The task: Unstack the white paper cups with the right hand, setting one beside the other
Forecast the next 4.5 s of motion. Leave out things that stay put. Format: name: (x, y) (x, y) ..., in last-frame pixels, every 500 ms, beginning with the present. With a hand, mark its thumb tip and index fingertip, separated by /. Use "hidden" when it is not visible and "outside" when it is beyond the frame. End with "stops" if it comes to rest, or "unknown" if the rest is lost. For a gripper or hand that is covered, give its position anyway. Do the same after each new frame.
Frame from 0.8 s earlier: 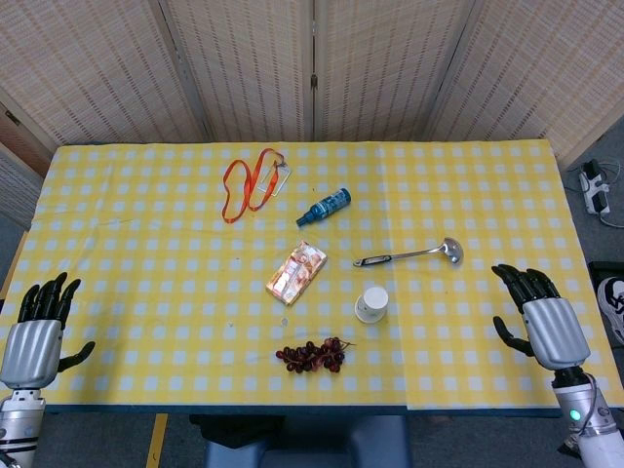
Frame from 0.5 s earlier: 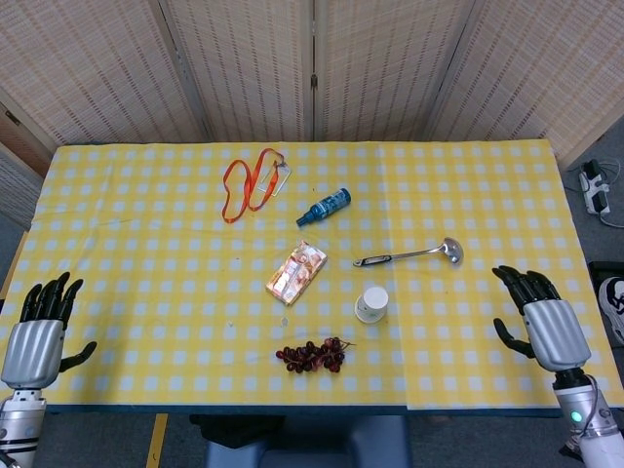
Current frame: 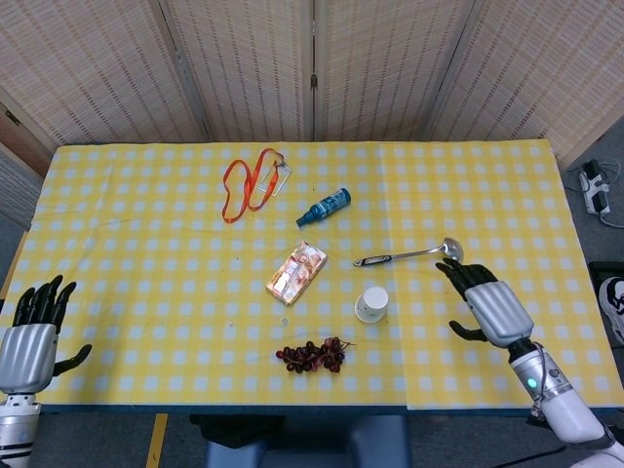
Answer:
white paper cup: (371, 304) (371, 304) (371, 304) (371, 304) (371, 302) (395, 287) (413, 285) (409, 299) stops
right robot hand: (451, 323)/(437, 264) (401, 320)/(376, 272) (384, 312)/(364, 279) (380, 311)/(363, 283) (378, 309)/(363, 284) (406, 297)/(390, 270) (425, 296)/(410, 268) (420, 308)/(407, 282) (420, 311)/(405, 274) (452, 301)/(444, 251)

